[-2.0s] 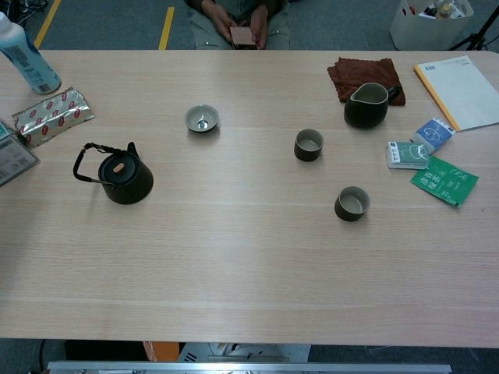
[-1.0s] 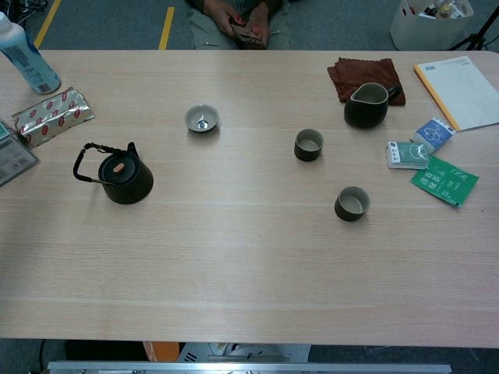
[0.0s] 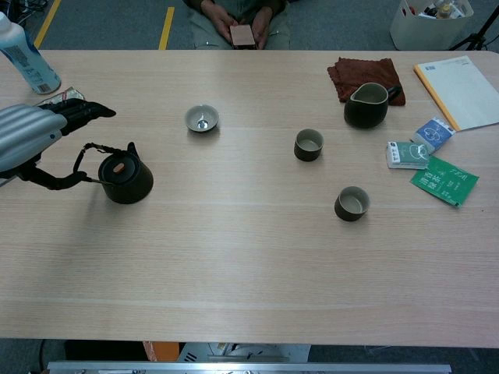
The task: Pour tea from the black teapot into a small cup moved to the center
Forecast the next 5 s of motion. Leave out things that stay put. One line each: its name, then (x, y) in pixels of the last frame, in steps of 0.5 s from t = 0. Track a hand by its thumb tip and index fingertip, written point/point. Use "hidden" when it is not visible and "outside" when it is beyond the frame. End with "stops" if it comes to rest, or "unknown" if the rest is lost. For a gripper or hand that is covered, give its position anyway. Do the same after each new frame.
black teapot: (121, 175) (121, 175) (121, 175) (120, 173) (119, 166) (119, 164) (119, 164) (120, 166) (124, 179) (126, 184) (126, 185)
small boxy device: (242, 37) (242, 37) (242, 37) (242, 37) (242, 37) (243, 37) (243, 37) (246, 23) (250, 6) stops
left robot hand: (86, 175)/(115, 114) (98, 180)/(128, 125) (99, 182)/(125, 131) (92, 176)/(117, 129) (85, 160)/(111, 114) (81, 151)/(103, 105) (82, 152)/(89, 115) (96, 160)/(101, 125) (109, 171)/(118, 137) (116, 163)/(119, 131) (130, 151)/(121, 137)
human hand on the left: (236, 24)/(233, 41) (235, 26)/(232, 42) (235, 26)/(232, 42) (248, 26)/(232, 43) (243, 24)/(232, 42) (244, 28)/(232, 43) (242, 24)/(232, 42) (242, 8)/(234, 26) (239, 1)/(238, 10) stops
human hand on the right: (254, 39)/(259, 48) (255, 40)/(259, 48) (253, 39)/(259, 48) (254, 38)/(259, 48) (254, 39)/(259, 48) (254, 40)/(259, 48) (255, 39)/(259, 48) (257, 21)/(260, 33) (262, 5)/(262, 16) stops

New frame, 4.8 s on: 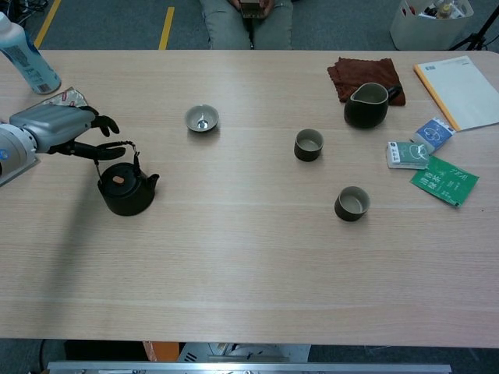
black teapot: (126, 185) (126, 186) (126, 190) (126, 194) (125, 198) stops
left robot hand: (125, 150)/(118, 132) (137, 151)/(126, 144) (145, 155)/(133, 152) (133, 163)/(121, 158) (116, 183)/(104, 173) (114, 200)/(103, 180) (119, 210)/(104, 192) (123, 215)/(111, 197) (129, 221)/(119, 204) (133, 226)/(124, 211) (131, 230)/(122, 216)

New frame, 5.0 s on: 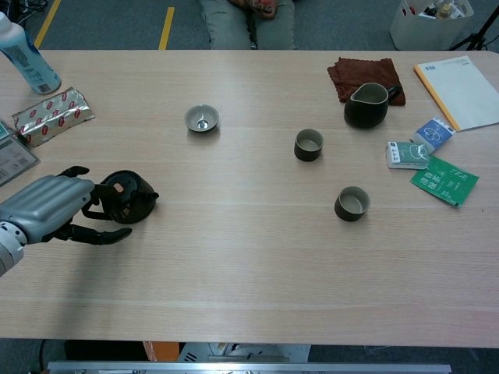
black teapot: (125, 199) (124, 199) (123, 199) (122, 200) (122, 202) (122, 202) (122, 204) (101, 186) (87, 165) (83, 153) (85, 151)
left robot hand: (131, 230)/(122, 216) (129, 233)/(119, 218) (129, 239)/(117, 222) (130, 242)/(112, 230) (134, 242)/(108, 238) (139, 230)/(106, 232) (137, 201)/(109, 210) (119, 174)/(88, 174) (97, 148)/(71, 147) (87, 126)/(58, 131) (84, 114)/(49, 124)

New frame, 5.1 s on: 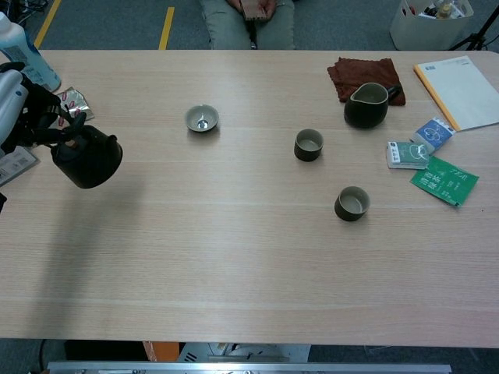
black teapot: (85, 153) (62, 144) (65, 147) (64, 157) (59, 165) (55, 170) (53, 170) (51, 169) (48, 165) (43, 162) (41, 164)
small dark cup: (352, 203) (352, 203) (352, 203) (352, 203) (352, 203) (352, 203) (352, 203) (346, 201) (312, 190) (258, 180) (225, 178)
left robot hand: (83, 115)/(47, 123) (77, 119)/(49, 125) (80, 124)/(53, 127) (81, 136)/(52, 137) (76, 145)/(47, 145) (71, 150)/(42, 150) (67, 151)/(40, 149) (65, 149)/(38, 148) (61, 146)/(35, 144) (55, 142)/(29, 140) (52, 144)/(27, 142)
right robot hand: outside outside (497, 156)/(493, 110) (430, 188)/(405, 147) (389, 207)/(357, 171) (375, 217)/(344, 184) (367, 216)/(339, 188) (358, 211)/(334, 186) (325, 202)/(301, 175) (271, 191)/(246, 166) (240, 187)/(213, 165)

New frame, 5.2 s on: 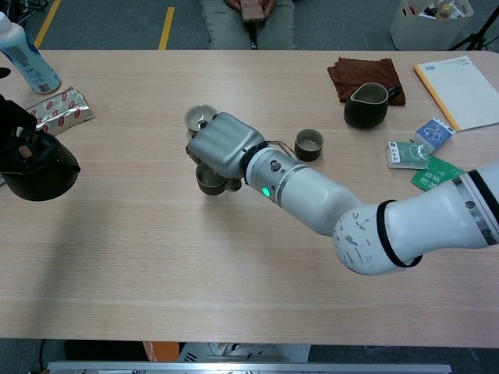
black teapot: (40, 164) (37, 166) (37, 168) (39, 168) (48, 165) (74, 161) (109, 157) (131, 156) (148, 156) (161, 157) (167, 158)
small dark cup: (212, 178) (217, 186) (218, 191) stops
left robot hand: (51, 145)/(26, 143) (48, 147)/(23, 145) (47, 149)/(22, 146) (50, 150)/(24, 147) (60, 147)/(35, 145) (90, 145)/(65, 143) (129, 143)/(105, 140) (157, 142)/(132, 140) (177, 144)/(152, 141) (191, 149)/(167, 144) (199, 153)/(176, 147)
right robot hand: (227, 185)/(200, 164) (231, 193)/(203, 172) (231, 199)/(202, 176) (232, 198)/(195, 172) (250, 168)/(208, 133) (331, 130)/(290, 82) (448, 99)/(409, 37) (485, 105)/(457, 41) (497, 109)/(483, 45) outside outside

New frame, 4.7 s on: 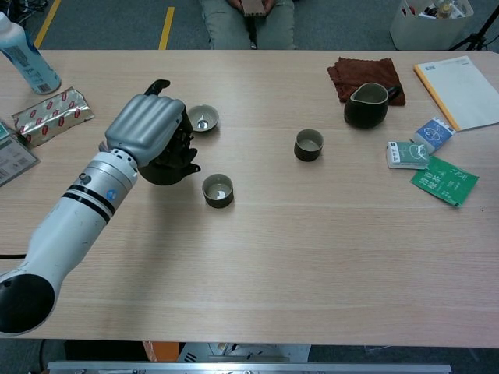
black teapot: (165, 157) (169, 159) (174, 161) (178, 162) (178, 161) (175, 159) (174, 157) (174, 157) (175, 162) (159, 158) (142, 159)
small boxy device: (253, 5) (255, 4) (264, 4) (265, 7) (264, 9) (262, 10) (256, 11) (251, 12) stops
left robot hand: (196, 150)/(173, 145) (201, 154)/(178, 148) (206, 159)/(185, 151) (209, 162)/(189, 153) (209, 162)/(190, 153) (207, 161)/(188, 151) (206, 159)/(187, 150) (206, 159)/(187, 149) (207, 161)/(186, 152) (184, 147)/(161, 144) (162, 143)/(137, 143)
human hand on the left: (241, 2)/(244, 12) (243, 2)/(247, 12) (248, 7)/(250, 22) (253, 12)/(254, 29) (252, 13)/(254, 29) (247, 8)/(252, 24) (243, 7)/(245, 23) (241, 6)/(239, 23) (239, 5)/(239, 24) (245, 5)/(239, 24) (247, 5)/(240, 24)
human hand on the right: (266, 2)/(266, 12) (268, 3)/(267, 13) (276, 2)/(276, 12) (277, 5)/(278, 15) (276, 6)/(278, 17) (274, 7)/(276, 18) (268, 7)/(269, 20) (262, 7)/(262, 21) stops

